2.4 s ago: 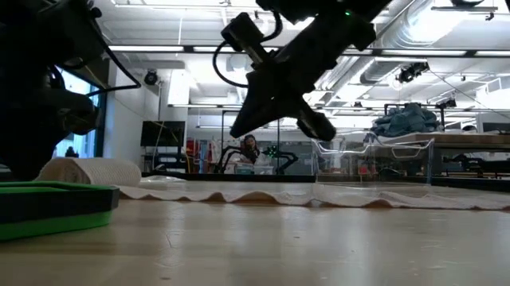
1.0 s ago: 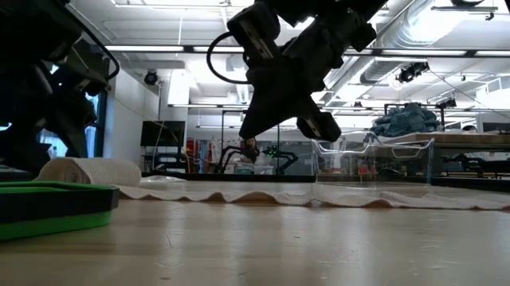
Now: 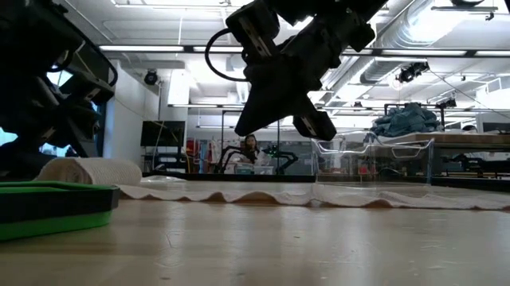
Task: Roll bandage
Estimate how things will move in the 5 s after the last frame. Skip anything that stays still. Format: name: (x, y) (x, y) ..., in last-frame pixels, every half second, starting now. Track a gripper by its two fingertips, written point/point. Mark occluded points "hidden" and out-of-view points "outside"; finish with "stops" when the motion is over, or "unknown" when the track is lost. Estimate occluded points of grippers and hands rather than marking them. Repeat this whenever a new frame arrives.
robot's left gripper: (67, 195)/(93, 172) (88, 170)/(89, 169) (107, 148)/(108, 148) (124, 154)/(127, 151) (141, 159)/(149, 148) (175, 139)/(185, 122) (97, 137)/(107, 125) (113, 135)/(120, 119) (105, 152)/(114, 137) (128, 153)/(137, 137) (142, 162)/(150, 145)
robot's right gripper: (239, 135)/(239, 135) (237, 133)/(237, 133) (240, 163)/(240, 163) (230, 161)/(230, 161) (229, 160)/(229, 160) (229, 159)/(229, 159) (234, 160)/(234, 160) (238, 164)/(238, 164) (239, 173)/(239, 173) stops

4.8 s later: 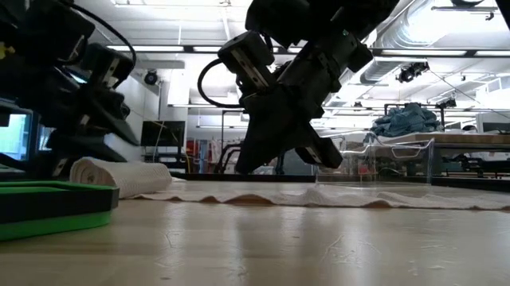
beige elastic bandage: (250, 191) (250, 191) (257, 191) (257, 191) (256, 191) (262, 192) (264, 192) (263, 192) (260, 192) (244, 191) (233, 191)
robot's left gripper: (129, 164)/(138, 148) (164, 162)/(172, 144) (210, 135)/(216, 114) (161, 112)/(166, 92) (99, 188)/(108, 178) (147, 178)/(156, 167) (164, 129)/(171, 117) (195, 126)/(196, 123) (180, 175)/(180, 175) (114, 198)/(114, 198) (116, 173)/(116, 173)
robot's right gripper: (240, 172)/(240, 172) (238, 171)/(238, 171) (235, 168)/(235, 168) (236, 156)/(236, 156) (239, 159)/(239, 159) (274, 150)/(274, 150) (388, 170)/(388, 170) (387, 175)/(387, 175) (381, 174)/(381, 174) (385, 186)/(385, 186) (367, 194)/(367, 194)

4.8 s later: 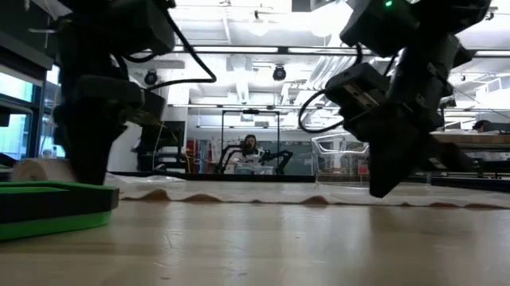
robot's left gripper: (93, 195)/(93, 195) (118, 135)/(118, 135) (8, 158)/(9, 158) (24, 187)/(24, 187) (50, 189)/(50, 189) (69, 173)/(69, 173) (62, 146)/(69, 141) (49, 124)/(72, 97) (43, 162)/(72, 133) (48, 178)/(79, 150) (66, 180)/(79, 169)
robot's right gripper: (375, 198)/(375, 198) (369, 193)/(369, 193) (365, 191)/(365, 191) (364, 189)/(364, 189) (359, 186)/(359, 186) (319, 138)/(319, 138) (260, 100)/(260, 100) (285, 109)/(285, 109) (279, 105)/(279, 105) (270, 105)/(270, 105) (264, 130)/(264, 130)

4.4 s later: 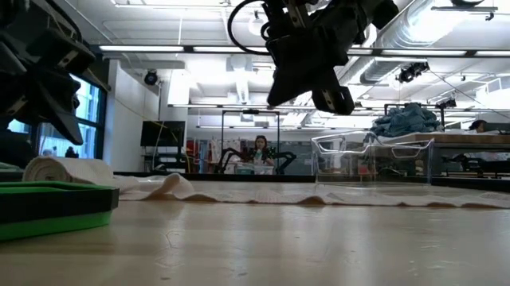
beige elastic bandage: (237, 191) (230, 190) (224, 189) (219, 187) (221, 187) (222, 187) (227, 187) (231, 188) (239, 191) (245, 193) (245, 193)
robot's left gripper: (47, 175)/(78, 146) (66, 180)/(89, 160) (69, 166)/(69, 165) (54, 144)/(54, 144) (67, 136)/(67, 136) (72, 131)/(72, 131) (95, 133)/(95, 133) (109, 143)/(109, 143) (129, 140)/(138, 134) (133, 115)/(149, 102) (73, 158)/(93, 139)
robot's right gripper: (271, 105)/(271, 105) (270, 115)/(270, 115) (256, 178)/(256, 178) (265, 189)/(265, 189) (275, 206)/(275, 206) (271, 207)/(271, 207) (263, 205)/(263, 205) stops

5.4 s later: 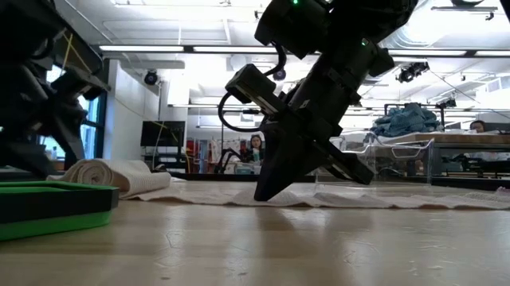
robot's left gripper: (61, 185)/(82, 169) (71, 199)/(92, 184) (79, 173)/(79, 172) (109, 140)/(109, 140) (142, 142)/(149, 134) (172, 147)/(189, 124) (111, 115)/(126, 97) (67, 166)/(88, 145) (83, 173)/(102, 150) (96, 181)/(116, 157) (105, 182)/(112, 173)

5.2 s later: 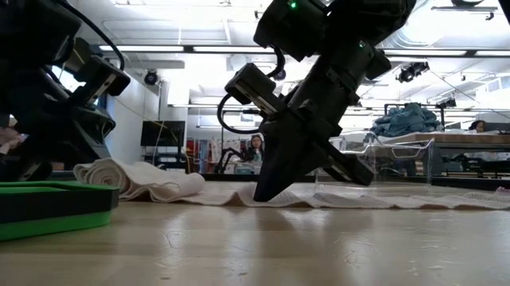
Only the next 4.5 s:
beige elastic bandage: (249, 193) (228, 191) (220, 190) (226, 191) (232, 189) (239, 189) (248, 191) (255, 192) stops
robot's left gripper: (111, 178)/(111, 177) (69, 174)/(69, 174) (63, 157)/(63, 157) (80, 160)/(80, 160) (112, 149)/(112, 149) (133, 137)/(133, 137) (158, 138)/(169, 130) (131, 107)/(143, 97) (92, 164)/(108, 147) (101, 187)/(116, 172)

